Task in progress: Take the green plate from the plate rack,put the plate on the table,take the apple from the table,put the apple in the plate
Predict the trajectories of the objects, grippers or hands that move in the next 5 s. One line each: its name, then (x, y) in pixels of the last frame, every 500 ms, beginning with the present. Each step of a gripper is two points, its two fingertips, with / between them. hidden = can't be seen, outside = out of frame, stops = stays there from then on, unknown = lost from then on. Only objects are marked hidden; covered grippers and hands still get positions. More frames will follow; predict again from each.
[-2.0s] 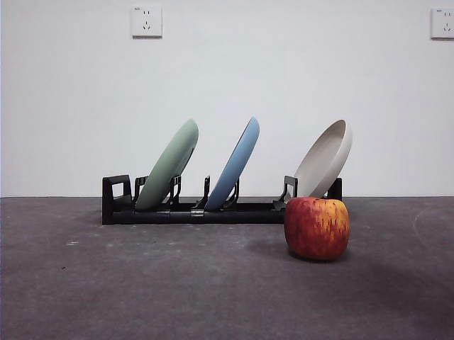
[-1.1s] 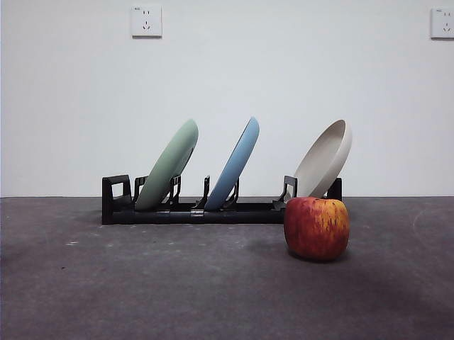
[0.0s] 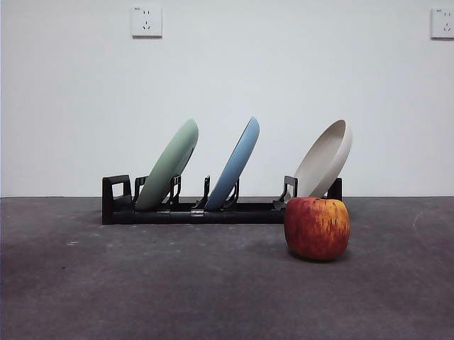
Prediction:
green plate: (167, 164) (167, 164) (167, 164) (167, 164) (167, 164) (167, 164) (168, 155) (154, 80) (150, 119) (167, 196) (181, 240)
left gripper: outside outside (51, 31)/(85, 3) (146, 88)/(187, 73) (168, 145)/(202, 142) (183, 148)/(191, 149) (180, 132)/(187, 134) (166, 50)/(173, 52) (170, 101)/(179, 106) (179, 194)/(188, 206) (189, 249)/(205, 274)

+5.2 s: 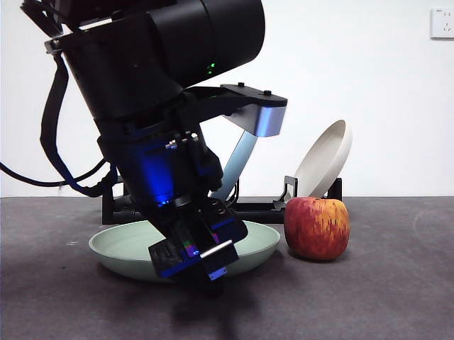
red apple: (317, 228) (317, 228) (317, 228) (317, 228) (318, 228) (321, 228) (272, 227) (214, 225) (199, 226) (194, 225) (194, 225)
left gripper: (193, 261)/(213, 292) (199, 95)/(226, 103) outside outside outside outside outside outside outside outside outside
right gripper: outside outside (311, 129)/(367, 154) (290, 212)/(350, 219) (288, 224)/(349, 226) (292, 233)/(351, 228) (242, 232)/(302, 225) (183, 230)/(245, 222) (168, 234)/(231, 223) (179, 200)/(248, 202) (297, 12)/(367, 63)

